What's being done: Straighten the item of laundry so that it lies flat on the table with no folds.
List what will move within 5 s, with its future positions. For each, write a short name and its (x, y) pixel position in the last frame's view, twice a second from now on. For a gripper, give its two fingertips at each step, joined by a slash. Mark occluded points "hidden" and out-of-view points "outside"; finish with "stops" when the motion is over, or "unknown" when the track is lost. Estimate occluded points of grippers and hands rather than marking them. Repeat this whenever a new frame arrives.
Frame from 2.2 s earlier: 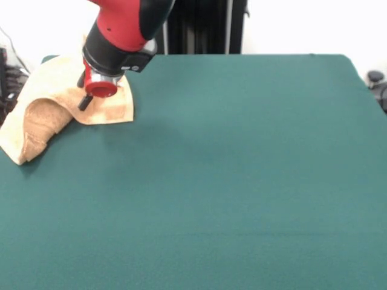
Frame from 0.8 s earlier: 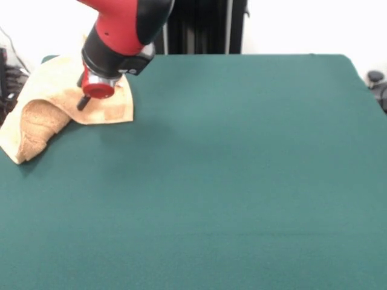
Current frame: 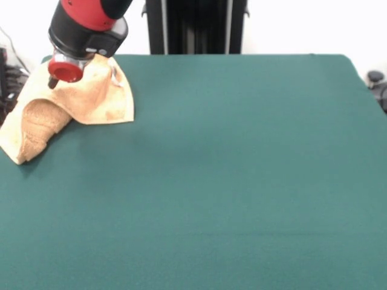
gripper: (51, 83)/(51, 83) (52, 83)/(52, 83) (51, 91)/(54, 75) (51, 92)/(55, 75) (50, 91)/(53, 75) (51, 93)/(55, 76) (61, 96)/(64, 80) (94, 96)/(94, 79) (106, 91)/(106, 74) (104, 93)/(104, 77) (99, 101)/(99, 84)

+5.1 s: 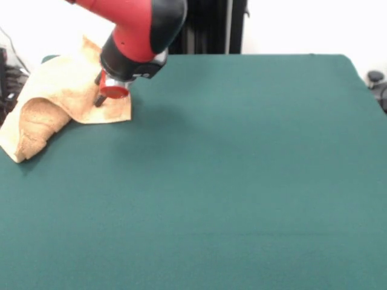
orange towel: (67, 97) (57, 94) stops
gripper: (96, 101)/(97, 85) (65, 93)/(69, 78) (56, 93)/(60, 77) (52, 90)/(53, 84) (44, 85)/(44, 85) (36, 82)/(36, 82) (32, 80)/(32, 80) (55, 82)/(55, 82) (78, 80)/(78, 80) (80, 63)/(80, 63) (82, 52)/(82, 52)

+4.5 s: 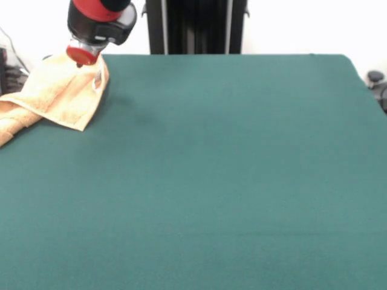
gripper: (80, 64)/(80, 64) (82, 52)/(82, 52) (82, 53)/(82, 53) (66, 50)/(66, 50) (64, 52)/(64, 52) (64, 51)/(64, 51) (42, 44)/(42, 44) outside outside outside outside

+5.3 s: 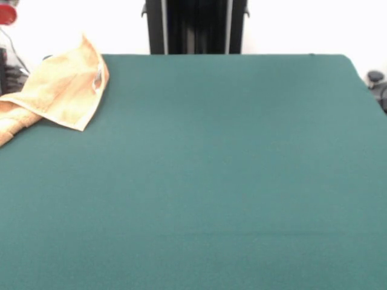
gripper: outside (49, 65)/(49, 65) (76, 77)/(76, 77) (85, 90)/(85, 90) (82, 89)/(82, 89) (81, 89)/(81, 89) (80, 97)/(83, 82) (79, 100)/(84, 85) (82, 100)/(85, 90) (81, 99)/(81, 99) (79, 100)/(79, 100)

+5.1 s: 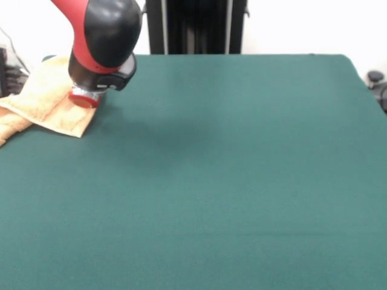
gripper: (79, 100)/(79, 100) (75, 102)/(81, 87) (75, 105)/(81, 89) (74, 103)/(77, 96) (75, 102)/(75, 102) (75, 102)/(75, 102) (72, 100)/(72, 100) (24, 36)/(24, 36) outside outside outside

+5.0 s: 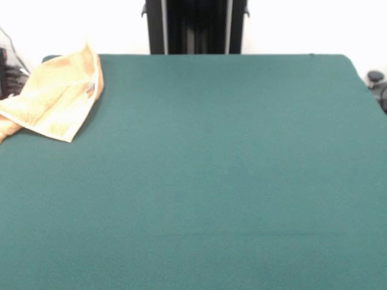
gripper: outside outside outside outside outside outside (16, 41)/(16, 41) (53, 81)/(53, 81) (53, 81)/(53, 81) (51, 81)/(51, 81) (50, 80)/(50, 80)

